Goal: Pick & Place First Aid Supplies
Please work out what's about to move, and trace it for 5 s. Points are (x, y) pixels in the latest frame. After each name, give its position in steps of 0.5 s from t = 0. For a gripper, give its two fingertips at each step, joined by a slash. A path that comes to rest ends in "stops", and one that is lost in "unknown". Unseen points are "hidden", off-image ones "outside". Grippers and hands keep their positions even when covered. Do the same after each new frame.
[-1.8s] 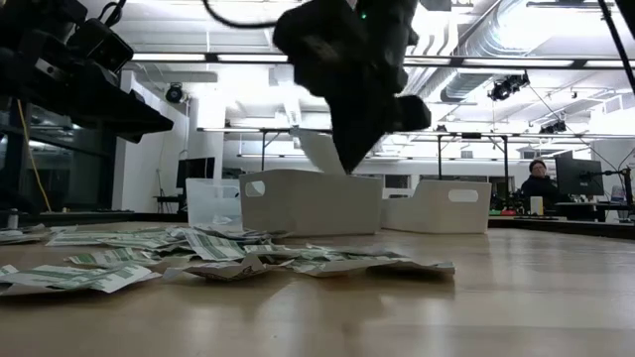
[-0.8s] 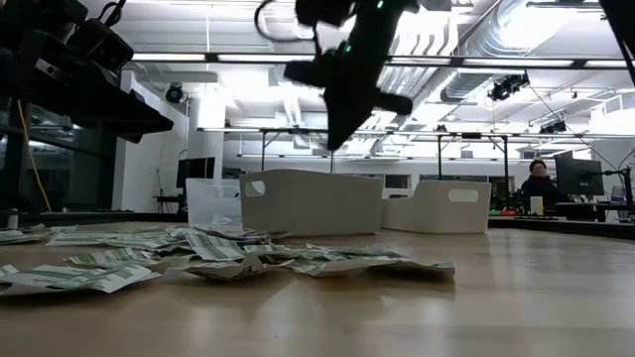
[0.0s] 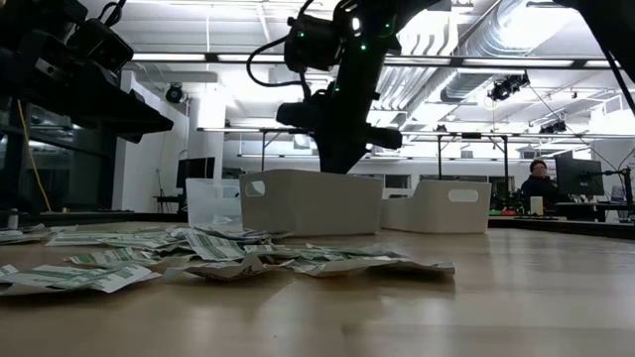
small wrapped bandage: (339, 251) (339, 251) (339, 251) (339, 251) (339, 251) (339, 251) (336, 251) (349, 247) (327, 189) (305, 132) (309, 131)
robot's right gripper: (324, 185)/(328, 186) (314, 165)/(328, 170) (354, 141)/(354, 146) (343, 197)/(338, 197) (338, 237)/(331, 234) (336, 270)/(330, 263) (337, 270)/(337, 270) (341, 236)/(341, 236) (325, 147)/(325, 147) (314, 110)/(314, 110) (328, 148)/(328, 148)

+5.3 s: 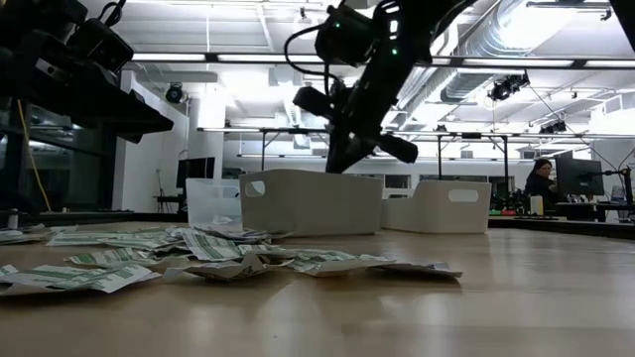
white packet with dark print: (415, 270) (415, 270) (415, 270) (415, 270) (415, 270) (415, 270) (414, 270) (414, 271) (414, 272) (415, 270) (395, 201)
robot's right gripper: (325, 177)/(325, 177) (328, 180)/(329, 181) (317, 162)/(331, 169) (334, 139)/(345, 151) (415, 134)/(410, 148) (397, 192)/(382, 194) (405, 243)/(389, 232) (413, 255)/(396, 243) (421, 316)/(408, 300) (426, 335)/(426, 335) (387, 200)/(387, 200)

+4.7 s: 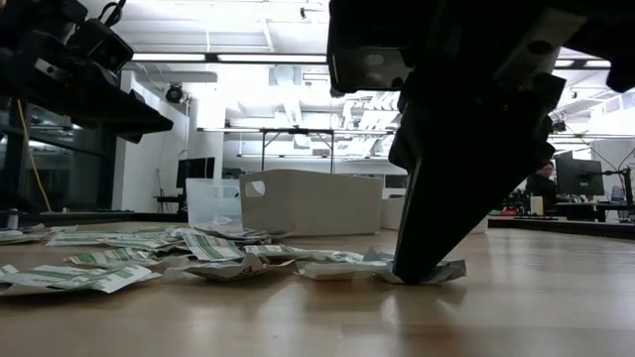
white packet with dark print: (415, 269) (382, 156) (359, 114) (297, 45) (270, 19) (264, 39) (260, 64) (257, 74) (252, 75) (247, 76) (242, 76)
robot's left gripper: (173, 101)/(160, 91) (172, 103)/(159, 93) (172, 103)/(159, 93) (172, 103)/(160, 92) (174, 99)/(162, 88) (177, 96)/(172, 72) (207, 69)/(207, 40) (242, 61)/(244, 30) (244, 66)/(248, 37) (244, 66)/(248, 37) (243, 61)/(244, 52)
robot's right gripper: (421, 307)/(421, 307) (370, 158)/(370, 158) (344, 112)/(344, 112) (271, 16)/(271, 16) (258, 4)/(258, 4) (253, 36)/(253, 36) (252, 64)/(252, 64) (260, 75)/(260, 75) (252, 79)/(252, 79) (240, 75)/(240, 75) (239, 73)/(239, 73)

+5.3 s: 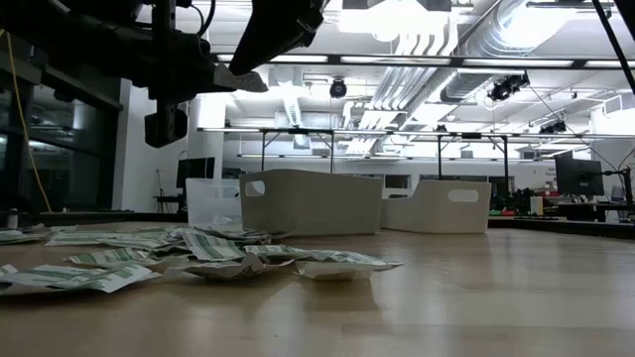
white packet with dark print: (239, 79) (240, 87) (242, 116) (225, 167) (221, 191) (218, 211) stops
robot's left gripper: (238, 62)/(239, 62) (244, 69)/(244, 69) (252, 104)/(252, 104) (227, 143)/(227, 143) (210, 158)/(211, 157) (213, 153)/(222, 145) (193, 143)/(197, 135) (175, 139)/(177, 133) (173, 141)/(177, 136) (171, 149)/(175, 144) (160, 179)/(163, 175)
robot's right gripper: (236, 71)/(236, 71) (263, 29)/(273, 49) (287, 39)/(299, 55) (288, 42)/(300, 56) (291, 48)/(301, 61) (292, 52)/(301, 63) (358, 78)/(360, 84) (402, 76)/(407, 97) (443, 98)/(444, 122) (480, 108)/(477, 133) (496, 127)/(492, 149)

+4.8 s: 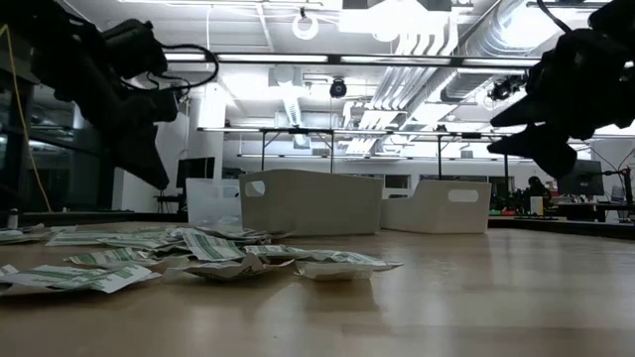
small wrapped bandage: (146, 231) (146, 231) (146, 231) (146, 231) (146, 231) (149, 230) (151, 229) (153, 218) (179, 179) (244, 131) (299, 116)
robot's left gripper: (166, 169)/(169, 165) (161, 177)/(158, 174) (155, 183)/(149, 182) (161, 184)/(152, 188) (154, 207)/(144, 212) (140, 222)/(132, 228) (134, 226)/(133, 227) (124, 209)/(124, 209) (158, 174)/(158, 174) (240, 97)/(240, 97) (292, 103)/(292, 103)

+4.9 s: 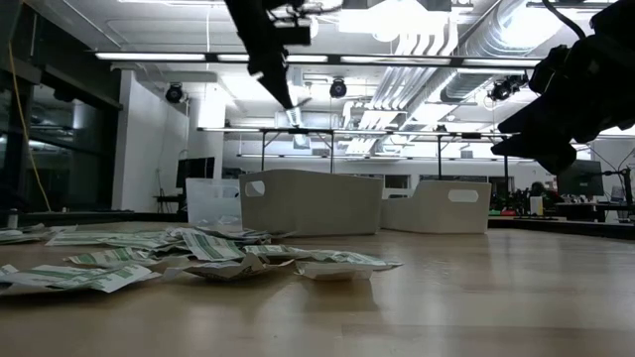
small wrapped bandage: (297, 105) (309, 161) hidden hidden hidden hidden hidden hidden hidden hidden hidden
robot's left gripper: (288, 93)/(288, 93) (300, 147)/(300, 147) (305, 161)/(305, 162) (286, 145)/(285, 145) (224, 114)/(221, 114) (115, 113)/(116, 116) (78, 141)/(76, 150) (60, 188)/(56, 199) (46, 192)/(35, 215) (48, 187)/(35, 215) (50, 184)/(37, 214)

